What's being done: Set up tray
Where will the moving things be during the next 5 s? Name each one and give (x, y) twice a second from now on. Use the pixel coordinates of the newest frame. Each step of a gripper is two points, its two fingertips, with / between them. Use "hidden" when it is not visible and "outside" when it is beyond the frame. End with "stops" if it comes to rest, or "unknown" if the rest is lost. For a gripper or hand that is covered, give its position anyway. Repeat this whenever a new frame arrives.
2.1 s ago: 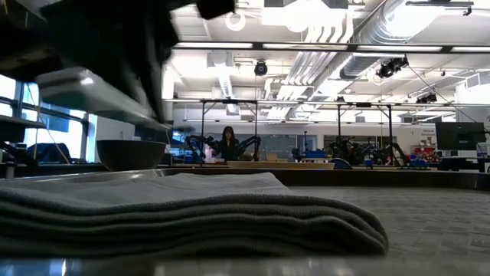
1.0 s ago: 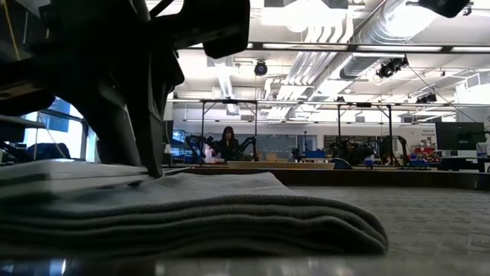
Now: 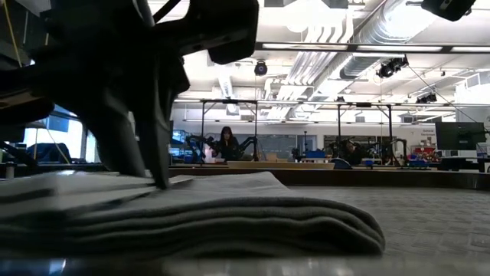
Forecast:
robot's left gripper: (140, 194)/(154, 189) (125, 185)/(137, 182) (151, 186)/(162, 183) (144, 186)/(156, 183) (130, 187)/(143, 184) (120, 190)/(148, 183) (118, 184)/(163, 173) (106, 66)/(144, 58) outside outside outside

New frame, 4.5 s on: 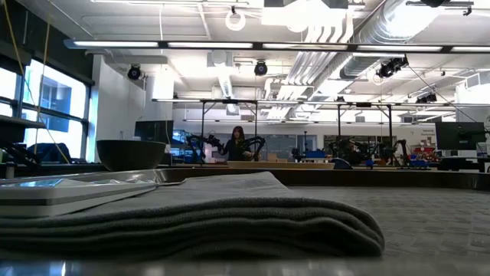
blue cup: hidden hidden hidden hidden hidden hidden hidden (270, 102) (313, 97) (334, 123) (330, 139)
robot's left gripper: outside outside outside outside outside (215, 20)/(216, 18) (289, 43)/(290, 41) (287, 92)/(288, 91) (310, 86)/(311, 85) (318, 111)/(316, 110) (307, 137)/(301, 135)

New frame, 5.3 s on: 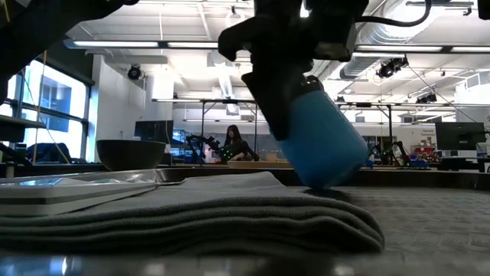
blue cup: (322, 141) (322, 140) (358, 146) (356, 145) (354, 145) (352, 145) (352, 145) (357, 142) (376, 131) (441, 131) (471, 142)
robot's left gripper: (289, 141)/(278, 138) (285, 121)/(273, 117) (279, 88)/(272, 80) (257, 58)/(256, 52) (213, 42)/(213, 39) (194, 22)/(194, 21) (201, 18)/(201, 15) (206, 13)/(206, 9) (198, 19)/(199, 17) stops
robot's right gripper: outside outside (439, 11)/(439, 12) (372, 56)/(377, 68) (360, 114)/(367, 120) (352, 94)/(361, 103) (359, 105)/(369, 113) (363, 117)/(373, 124) (389, 128)/(389, 129) (461, 109)/(462, 110) outside

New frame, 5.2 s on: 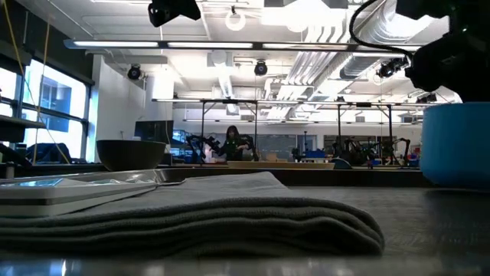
robot's left gripper: (198, 17)/(198, 15) (199, 17)/(200, 13) (197, 23)/(198, 21) (192, 34)/(193, 31) (154, 54)/(156, 52) (137, 50)/(138, 47) (131, 40)/(132, 36) (130, 39)/(132, 36) (133, 40)/(135, 37) (132, 39)/(134, 36) (123, 32)/(125, 29)
robot's right gripper: (486, 134)/(487, 134) (487, 132)/outside (459, 96)/(478, 105) (384, 59)/(396, 69) (294, 80)/(302, 90) (271, 134)/(276, 138) (280, 163)/(283, 163) (299, 160)/(302, 160) (366, 154)/(374, 155) (391, 173)/(402, 173) (404, 184)/(409, 184)

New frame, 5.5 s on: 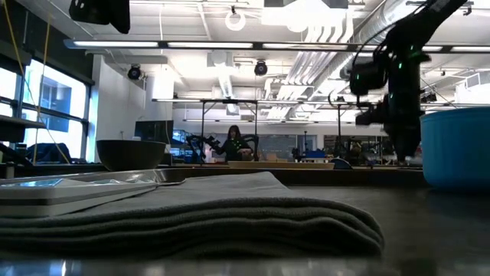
spoon with white and teal handle: (80, 195) (80, 195) (80, 195) (80, 195) (80, 195) (80, 195) (80, 195) (80, 195) (83, 195) (93, 197) (92, 199)
fork with white and teal handle: (407, 159) (350, 115) (292, 70) (238, 34) (227, 40) (244, 75) (221, 98) (232, 152) (199, 156) (183, 204) (178, 204)
robot's left gripper: (125, 34)/(127, 30) (139, 36)/(141, 33) (141, 29)/(142, 26) (133, 17)/(133, 13) outside outside outside outside stops
robot's right gripper: (404, 161)/(406, 161) (354, 96)/(356, 96) (303, 56)/(306, 57) (232, 49)/(235, 51) (221, 51)/(226, 54) (231, 107)/(238, 109) (204, 133)/(211, 135) (209, 161)/(217, 163) (197, 168)/(204, 171) (196, 204)/(204, 207) (191, 201)/(204, 205)

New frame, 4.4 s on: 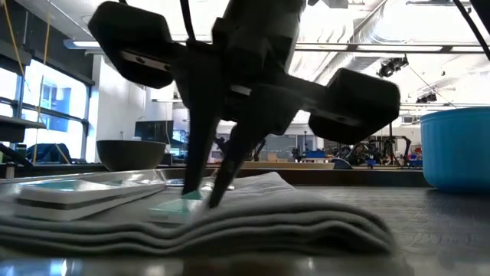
robot's left gripper: outside outside outside outside outside outside outside outside outside outside (184, 61)/(185, 60)
robot's right gripper: (199, 205)/(207, 208) (190, 201)/(203, 205) (184, 199)/(212, 208) (163, 150)/(227, 173) (184, 85)/(237, 108) (146, 73)/(170, 92) (165, 68)/(180, 81) (198, 92)/(208, 99) (203, 96)/(211, 102) (216, 101)/(225, 106) (270, 49)/(277, 54)

